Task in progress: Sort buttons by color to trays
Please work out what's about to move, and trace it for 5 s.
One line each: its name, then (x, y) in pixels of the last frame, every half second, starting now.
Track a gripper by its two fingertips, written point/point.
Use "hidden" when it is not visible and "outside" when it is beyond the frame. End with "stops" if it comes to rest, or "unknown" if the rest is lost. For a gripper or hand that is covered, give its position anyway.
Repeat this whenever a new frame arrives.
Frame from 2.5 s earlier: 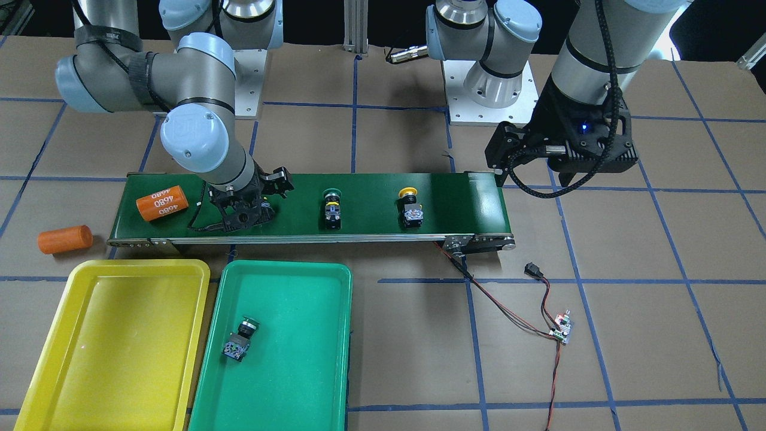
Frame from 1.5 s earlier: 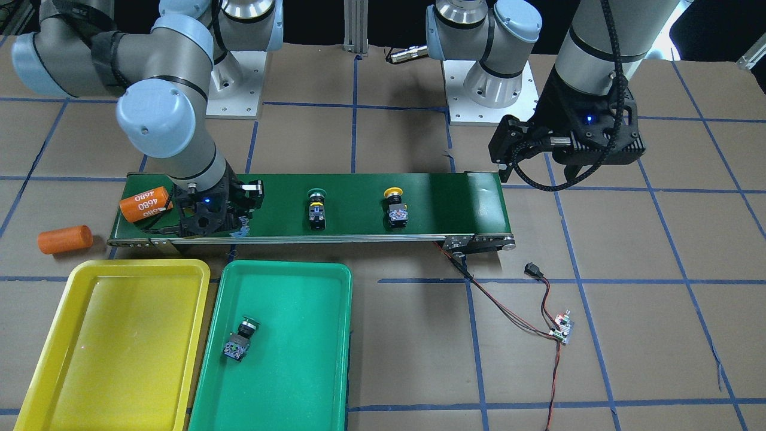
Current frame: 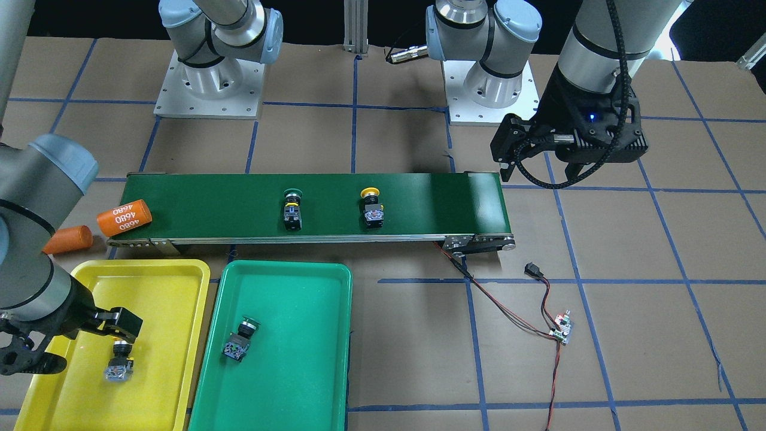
green push button: (292, 210) (284, 210) (276, 210) (269, 210) (262, 211) (260, 228) (270, 281) (280, 333) (281, 341) stops
yellow push button: (372, 207) (364, 208) (357, 208) (349, 208) (341, 208) (334, 208) (326, 208) (318, 208) (310, 208) (302, 208) (294, 208)
orange cylinder with white print: (123, 218) (112, 224) (101, 229) stops
robot's right gripper: (130, 336)/(78, 332) (155, 259)/(99, 256) (233, 224)/(185, 221) (278, 220)/(235, 215) (275, 217)/(243, 214) (262, 224)/(247, 222) (256, 287)/(239, 285) (270, 325)/(236, 321) (266, 291)/(215, 283) (245, 233)/(195, 222) (255, 220)/(206, 210)

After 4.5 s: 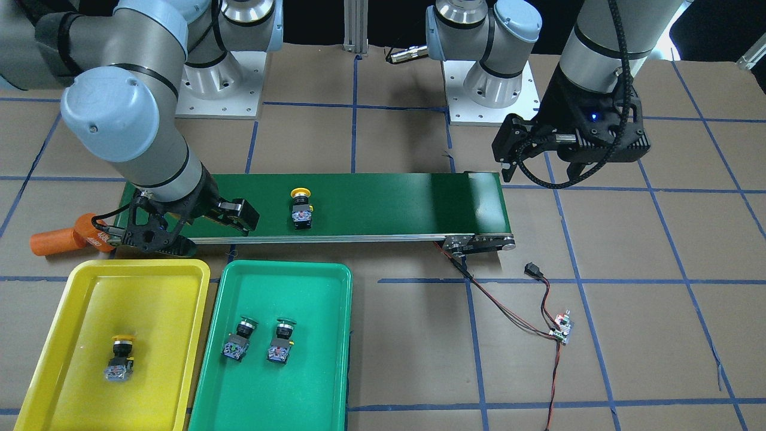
yellow push button: (302, 208) (293, 208) (285, 209) (276, 210) (266, 212) (255, 217) (219, 272) (183, 328) (168, 352) stops
robot's right gripper: (245, 231)/(195, 220) (258, 219)/(209, 209) (288, 208)/(243, 198) (298, 206)/(256, 198) (284, 211)/(252, 205) (264, 220)/(245, 215) (196, 293)/(174, 287) (167, 335)/(137, 329) (172, 271)/(115, 260) (196, 166)/(136, 157) (224, 149)/(167, 143)

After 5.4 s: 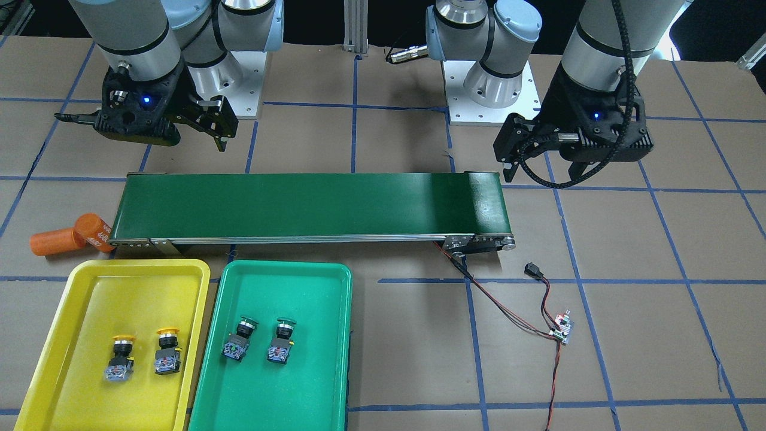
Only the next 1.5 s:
robot's right gripper: (221, 147)/(164, 140) (212, 131)/(155, 123) (215, 124)/(158, 116) (214, 125)/(157, 117)

